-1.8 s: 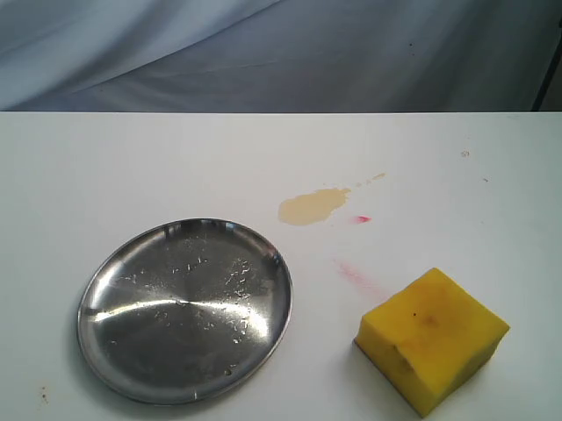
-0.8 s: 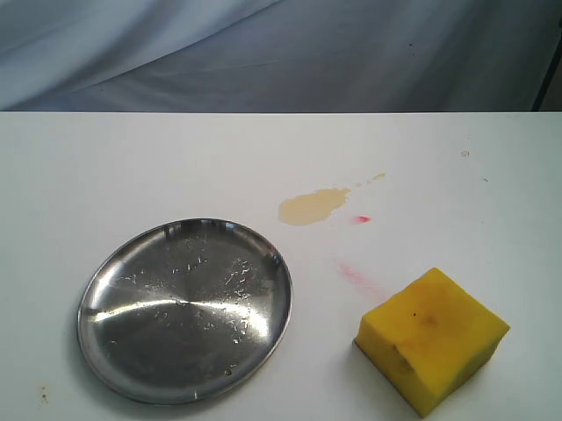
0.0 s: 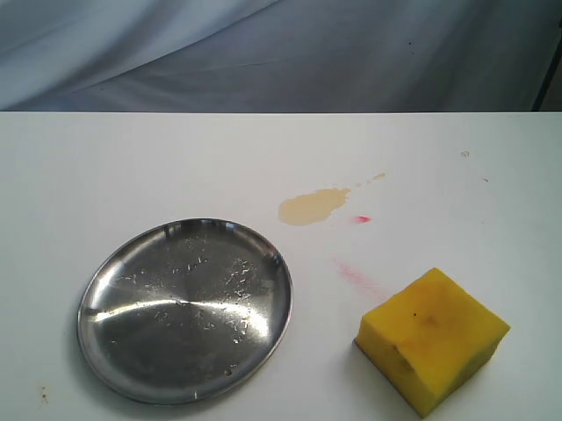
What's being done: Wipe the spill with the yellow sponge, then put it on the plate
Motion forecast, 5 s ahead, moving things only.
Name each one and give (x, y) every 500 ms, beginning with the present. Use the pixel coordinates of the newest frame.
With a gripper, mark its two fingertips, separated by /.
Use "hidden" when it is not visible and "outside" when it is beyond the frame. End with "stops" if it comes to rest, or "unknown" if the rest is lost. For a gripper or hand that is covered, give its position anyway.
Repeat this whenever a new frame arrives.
yellow sponge: (432, 340) (432, 340) (432, 340) (432, 340) (432, 340) (432, 340) (431, 341) (424, 341) (392, 234) (385, 167) (385, 167)
robot's right gripper: outside outside (477, 231)/(477, 231) (442, 287)/(479, 268) (423, 300)/(478, 274) (409, 307)/(462, 283) (416, 317)/(470, 294) (429, 316)/(440, 313) (372, 193)/(382, 193) (406, 146)/(413, 148) (398, 152)/(404, 154)

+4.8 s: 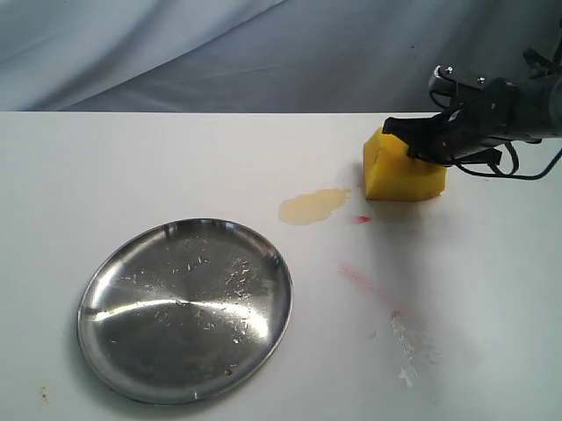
yellow sponge: (404, 164) (357, 171) (335, 183) (314, 195) (315, 203) (349, 203) (382, 203) (356, 198) (321, 200) (349, 221) (417, 213)
robot's right gripper: (410, 152)/(417, 154) (359, 155)/(365, 156) (310, 171)/(316, 171) (303, 179)/(309, 179) (306, 194)/(312, 193) (342, 205)/(347, 203) (409, 191)/(415, 190) (364, 178)/(370, 179) (295, 183)/(300, 182) (343, 206)/(349, 205) (427, 200)/(433, 201)

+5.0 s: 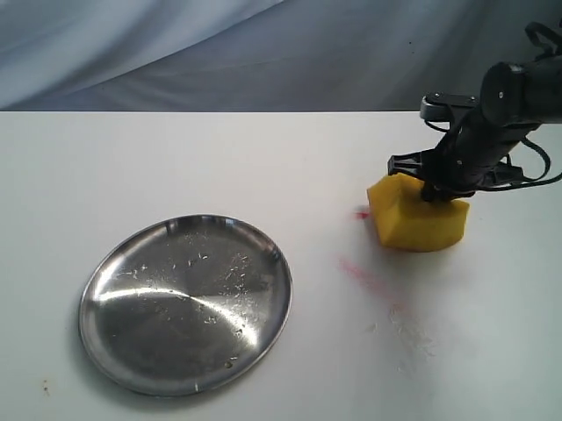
yellow sponge: (417, 213) (366, 213) (256, 213) (166, 314) (176, 313) (174, 303) stops
round steel plate: (185, 305) (184, 310) (162, 321) stops
robot's right gripper: (427, 200)/(433, 201) (366, 200)/(371, 200) (261, 189)/(267, 189) (160, 277)/(167, 274) (158, 291)/(188, 275) (152, 260)/(189, 241) (156, 194)/(196, 178) (237, 171)/(261, 164) (268, 241)/(268, 241) (242, 270)/(242, 270) (245, 276)/(245, 276)

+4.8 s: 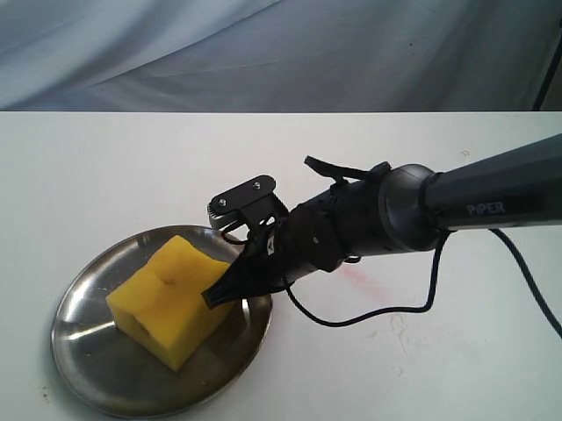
yellow sponge: (174, 303) (177, 301) (182, 298) stops
round steel plate: (162, 321) (164, 320) (170, 318) (174, 317) stops
robot's right gripper: (245, 277)/(245, 277) (252, 270)/(252, 270) (260, 263)/(260, 263) (259, 227)/(259, 227) (331, 84)/(331, 84) outside outside outside outside outside outside

